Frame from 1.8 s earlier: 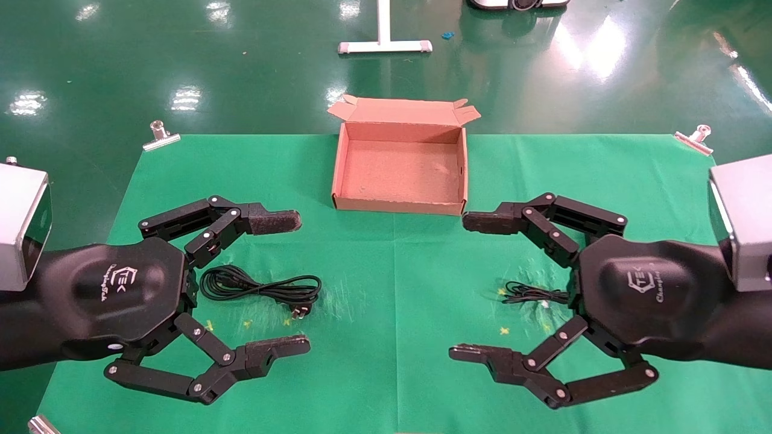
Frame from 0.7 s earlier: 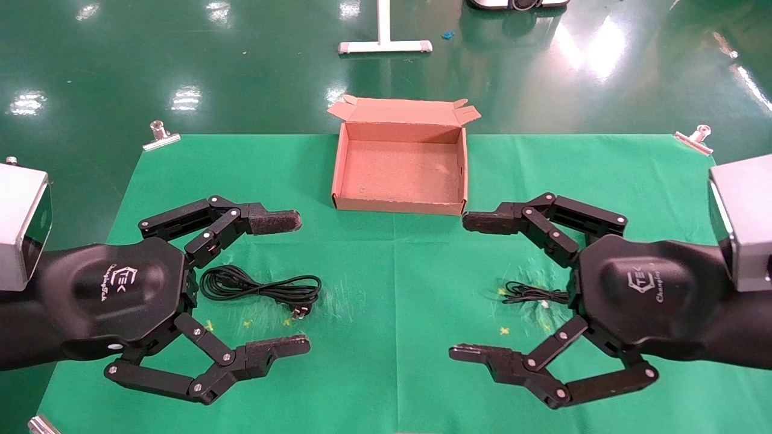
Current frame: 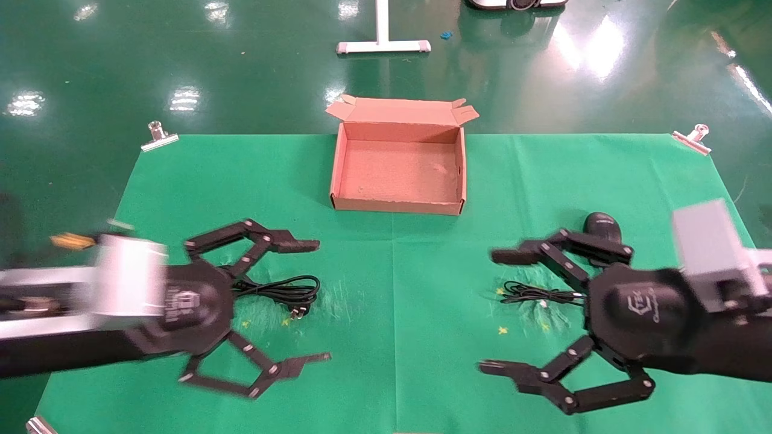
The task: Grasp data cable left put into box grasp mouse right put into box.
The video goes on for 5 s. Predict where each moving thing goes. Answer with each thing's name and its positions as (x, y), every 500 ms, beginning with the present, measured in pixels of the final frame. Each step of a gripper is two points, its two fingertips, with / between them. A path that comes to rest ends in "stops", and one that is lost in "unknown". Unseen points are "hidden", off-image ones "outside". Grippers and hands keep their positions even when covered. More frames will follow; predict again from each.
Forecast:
black coiled power cable: (261, 291) (261, 291) (261, 291) (261, 291) (261, 291) (261, 291) (261, 291) (262, 288) (264, 280) (269, 254) (274, 227)
black wired mouse: (603, 240) (603, 240) (603, 240) (603, 240) (603, 240) (603, 240) (603, 240) (603, 240) (602, 239) (597, 234) (592, 229)
left gripper: (318, 245)/(330, 356) (277, 239)/(271, 305) (269, 241)/(267, 305) (263, 242)/(263, 305) (264, 242)/(264, 305) (264, 242)/(265, 304) (264, 242)/(265, 304) (266, 258)/(266, 298) (269, 274)/(269, 285) (276, 247)/(276, 257) (282, 220)/(282, 230)
right gripper: (490, 254)/(478, 365) (520, 262)/(503, 359) (517, 265)/(500, 364) (522, 270)/(506, 366) (560, 279)/(549, 357) (568, 269)/(556, 333) (564, 258)/(550, 318) (564, 259)/(550, 312) (564, 257)/(551, 299) (565, 239)/(556, 268) (566, 221)/(562, 238)

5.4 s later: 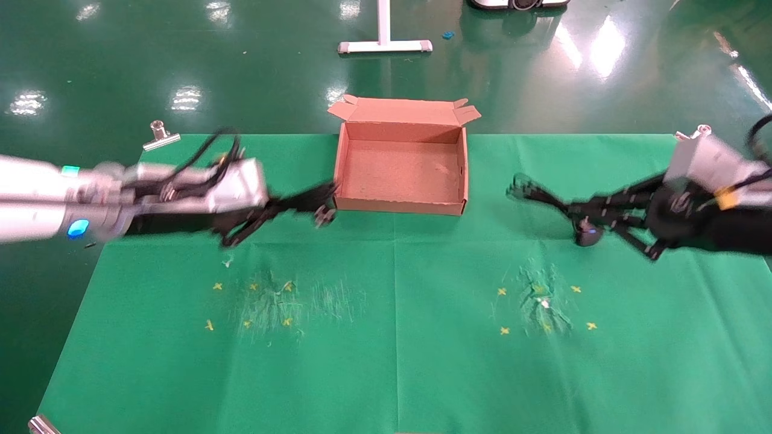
black coiled power cable: (279, 206) (403, 158) (417, 159) (386, 163) (375, 169) stops
black wired mouse: (587, 225) (572, 189) (613, 141) (533, 161) (553, 172) (539, 170) (438, 175) (446, 181) stops
left gripper: (287, 199)/(287, 207) (407, 150)/(411, 158) (418, 153)/(423, 161) (385, 148)/(401, 170) (342, 128)/(375, 170) (229, 102)/(238, 112) (247, 109)/(256, 119) (253, 111)/(262, 121) stops
right gripper: (567, 206)/(566, 213) (619, 102)/(618, 112) (662, 46)/(660, 57) (638, 49)/(635, 59) (612, 57)/(609, 67) (538, 82)/(537, 92) (455, 110)/(456, 118) (446, 116)/(448, 123) (457, 111)/(455, 119) (464, 101)/(451, 134) (470, 90)/(448, 148)

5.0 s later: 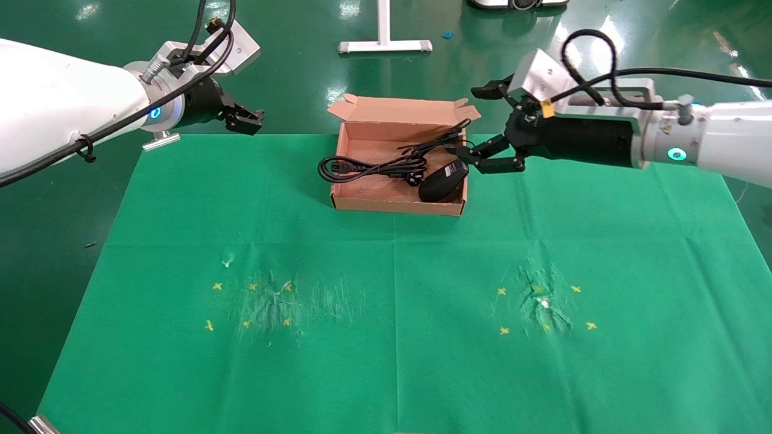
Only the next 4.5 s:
left gripper: (256, 112)/(264, 121) (253, 152)/(276, 164) (262, 191)/(296, 215) (290, 216)/(323, 268) (309, 224)/(331, 303) (302, 222)/(312, 340) (295, 219)/(302, 351) (298, 221)/(307, 346) stops
right gripper: (470, 90)/(448, 148) (474, 110)/(445, 180) (473, 145)/(445, 234) (467, 192)/(447, 307) (464, 215)/(448, 344) (463, 223)/(449, 355) stops

